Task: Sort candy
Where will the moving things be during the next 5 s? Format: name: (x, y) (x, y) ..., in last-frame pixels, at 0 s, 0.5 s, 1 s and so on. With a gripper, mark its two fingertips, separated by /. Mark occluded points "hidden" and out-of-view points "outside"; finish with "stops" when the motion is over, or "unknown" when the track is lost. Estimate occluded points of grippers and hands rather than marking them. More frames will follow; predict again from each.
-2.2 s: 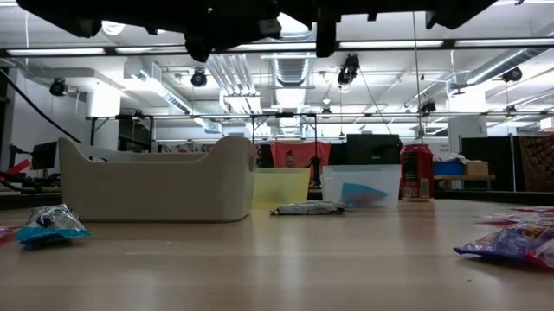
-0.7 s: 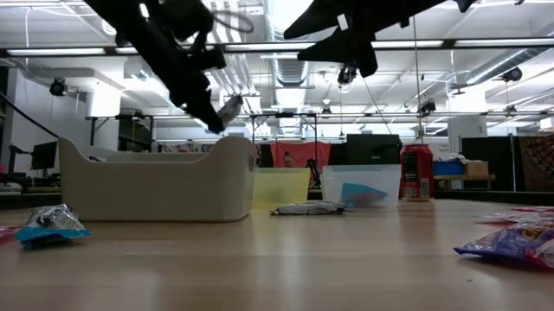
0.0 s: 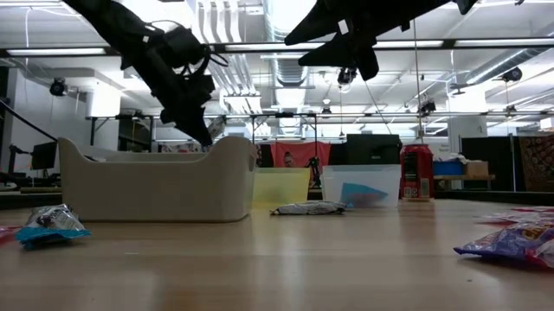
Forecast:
red candy packet: (537, 210) (537, 210) (537, 210) (537, 210) (537, 210) (537, 210) (537, 210) (518, 198) (515, 205) (514, 209) (511, 208)
robot's left gripper: (206, 144)/(207, 143) (205, 161)/(208, 161) (207, 138)/(212, 135) (205, 83)/(204, 74) (202, 82)/(201, 72) (203, 81)/(202, 71) (203, 80)/(202, 71) (205, 77)/(203, 66) (207, 70)/(205, 59) (211, 78)/(209, 67) (219, 83)/(217, 73)
robot's right gripper: (287, 44)/(298, 61) (287, 45)/(299, 63) (305, 81)/(319, 97) (387, 146)/(404, 160) (521, 183)/(544, 176) (540, 211)/outside (539, 224)/(542, 221) (498, 185)/(498, 185) (497, 178)/(497, 178) (499, 192)/(518, 187) (508, 223)/(524, 215)

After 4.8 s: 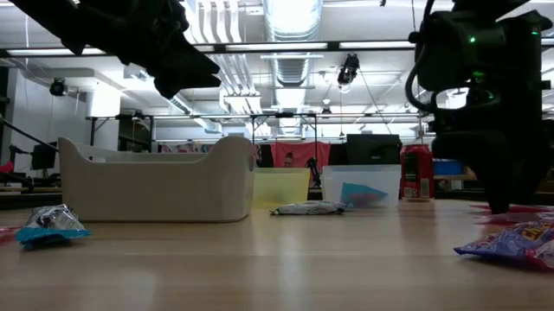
red candy packet: (514, 209) (506, 206) (486, 207) (467, 208) (448, 202) (429, 184) (410, 167) (381, 132) (337, 71) (293, 10) (254, 40)
robot's left gripper: (218, 82)/(216, 72) (219, 82)/(217, 71) (219, 65)/(215, 52) (224, 60)/(219, 47) (227, 61)/(223, 48) (229, 69)/(225, 57) (234, 75)/(231, 63) (242, 51)/(236, 36) (253, 16)/outside outside outside
robot's right gripper: (505, 214)/(525, 206) (506, 223)/(507, 223) (427, 155)/(427, 155) (444, 168)/(444, 168) (447, 197)/(456, 196) (436, 223)/(461, 218) (446, 217)/(447, 217) (339, 99)/(339, 99) outside outside (272, 2)/(272, 3)

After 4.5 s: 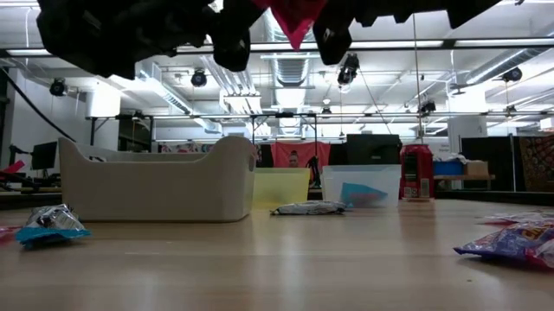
red candy packet: (293, 10) (254, 40) (216, 70) (199, 98) (187, 125) (176, 152) hidden hidden hidden hidden hidden
robot's left gripper: outside outside (239, 32)/(238, 32) (165, 117)/(165, 117) (162, 152)/(159, 151) (177, 128)/(167, 122) (183, 99)/(171, 92) (192, 81)/(178, 71) (207, 39)/(192, 23) (213, 18)/(198, 1) (213, 17)/outside
robot's right gripper: outside (272, 2)/(272, 3) (275, 28)/(278, 48) (278, 36)/(283, 61) (286, 57)/(296, 81) (303, 74)/(314, 90) (317, 113)/(326, 120) (324, 192)/(328, 182) (307, 207)/(311, 198) (308, 219)/(310, 213) (309, 216)/(309, 216)

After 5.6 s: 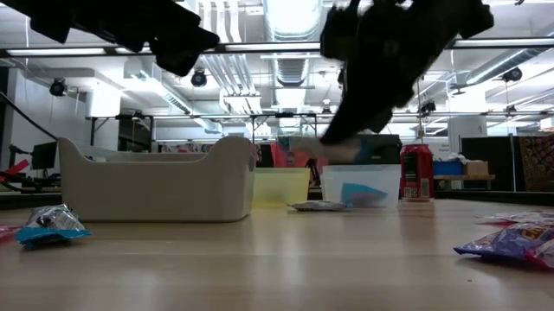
white and blue Hershey's bar: (324, 149) (306, 75) (288, 48) (282, 48) (257, 57) (225, 115) hidden hidden hidden hidden hidden
robot's left gripper: (212, 40)/(197, 26) (248, 46)/(236, 37) (259, 43)/(247, 32) (256, 36)/(255, 35) (243, 44)/(243, 44) (209, 102)/(209, 102) (213, 140)/(214, 140) (219, 149)/(222, 149) (222, 117)/(224, 114) (219, 69)/(218, 62) (233, 58)/(233, 52)
robot's right gripper: (322, 147)/(322, 147) (306, 69)/(306, 70) (284, 42)/(284, 42) (277, 47)/(277, 47) (271, 51)/(275, 67) (284, 61)/(292, 77) (294, 92)/(302, 101) (297, 98)/(305, 109) (325, 108)/(332, 119) (397, 95)/(404, 116) outside

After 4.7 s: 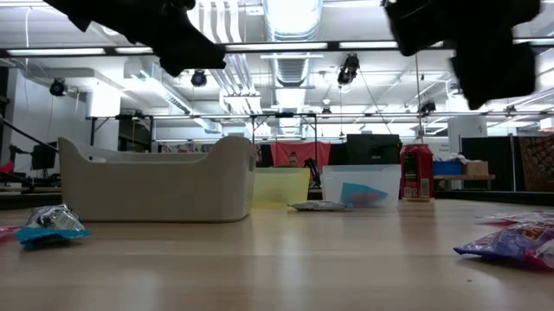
red Twizzlers packet: hidden hidden hidden hidden (548, 202) (528, 173) (509, 198) (448, 138) (355, 63) (301, 52) (274, 70)
purple candy bag: (511, 243) (511, 243) (511, 243) (511, 243) (508, 243) (495, 243) (473, 242) stops
clear and pink candy bag: (545, 255) (545, 255) (545, 255) (545, 255) (543, 254) (533, 250) (524, 248) stops
robot's left gripper: (222, 65)/(222, 58) (238, 59)/(237, 53) (242, 69)/(241, 64) (243, 69)/(242, 64) (242, 69)/(241, 63) (242, 69)/(241, 62) (242, 68)/(241, 62) (244, 57)/(240, 49) (263, 28)/(251, 16) (267, 48)/(254, 36) (262, 51)/(262, 51)
robot's right gripper: (461, 80)/(469, 105) outside outside outside outside outside (524, 231)/(523, 227) (475, 165)/(475, 165) (304, 28)/(304, 28) (277, 50)/(278, 50) (275, 49)/(277, 57)

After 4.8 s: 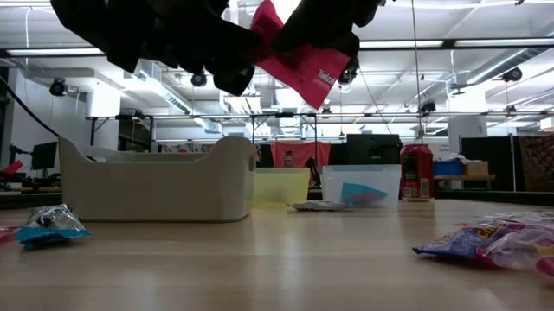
red Twizzlers packet: (299, 56) (236, 91) (173, 125) (159, 147) (163, 161) (170, 175) hidden hidden hidden hidden hidden
robot's left gripper: (265, 51)/(258, 44) (229, 77)/(229, 77) (158, 116)/(158, 116) (143, 148)/(143, 148) (159, 146)/(157, 143) (174, 137)/(171, 134) (182, 110)/(179, 107) (184, 25)/(180, 17) (186, 19)/(181, 12) stops
robot's right gripper: (276, 51)/(277, 54) (281, 47)/(285, 64) (279, 54)/(285, 71) (276, 61)/(283, 76) (277, 69)/(284, 81) (302, 99)/(312, 106) (314, 140)/(324, 142) (335, 181)/(340, 180) (337, 179)/(337, 179) (330, 194)/(330, 194) (323, 205)/(323, 205)

